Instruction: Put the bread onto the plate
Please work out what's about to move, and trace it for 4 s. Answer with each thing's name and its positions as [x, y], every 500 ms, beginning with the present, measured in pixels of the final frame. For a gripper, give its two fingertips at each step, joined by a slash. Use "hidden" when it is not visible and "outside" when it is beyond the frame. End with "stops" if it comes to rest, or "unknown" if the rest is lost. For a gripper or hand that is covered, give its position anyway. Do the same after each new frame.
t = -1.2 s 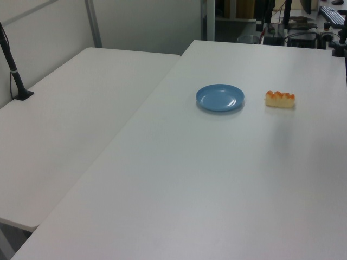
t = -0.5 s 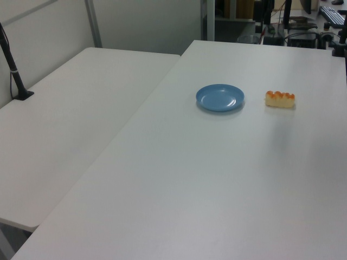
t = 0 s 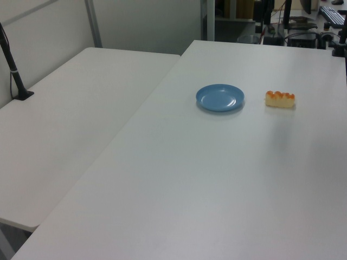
golden bread loaf: [280, 100] [280, 100] [280, 100] [280, 100] [278, 98] [270, 89] [248, 76] [229, 90] [223, 94]
gripper: [267, 25]/[259, 33] [267, 26]/[261, 34] [266, 53]/[264, 64] [276, 80]/[276, 93] [278, 95]/[280, 108] [269, 86]/[269, 93] [246, 73]/[244, 80] [229, 88]/[225, 96] [230, 76]/[223, 88]

